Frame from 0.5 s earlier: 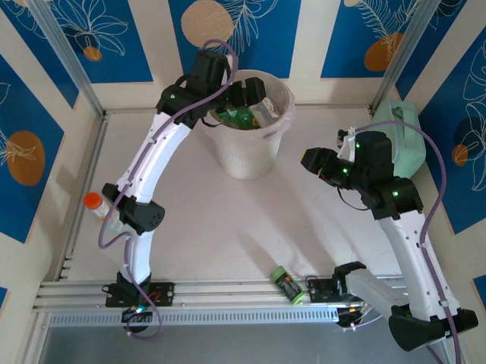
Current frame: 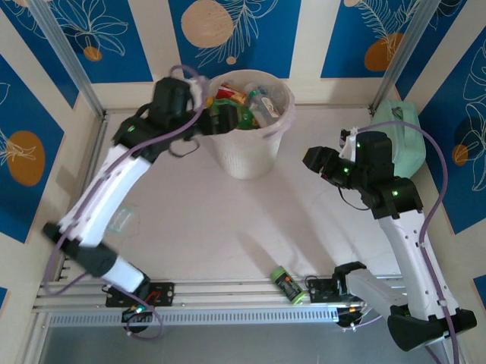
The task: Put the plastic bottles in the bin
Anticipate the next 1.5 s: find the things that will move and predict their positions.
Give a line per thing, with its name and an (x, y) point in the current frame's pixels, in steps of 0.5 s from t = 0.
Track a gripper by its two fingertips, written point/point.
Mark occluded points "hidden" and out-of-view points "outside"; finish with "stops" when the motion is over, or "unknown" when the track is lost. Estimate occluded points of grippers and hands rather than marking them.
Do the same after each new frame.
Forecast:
robot's left gripper: (207, 117)/(235, 114) (142, 183)/(172, 180) (127, 184)/(156, 180) (127, 184)/(154, 179)
robot's right gripper: (306, 156)/(318, 163) (319, 178)/(337, 195) (332, 176)/(356, 190) (313, 169)/(338, 172)

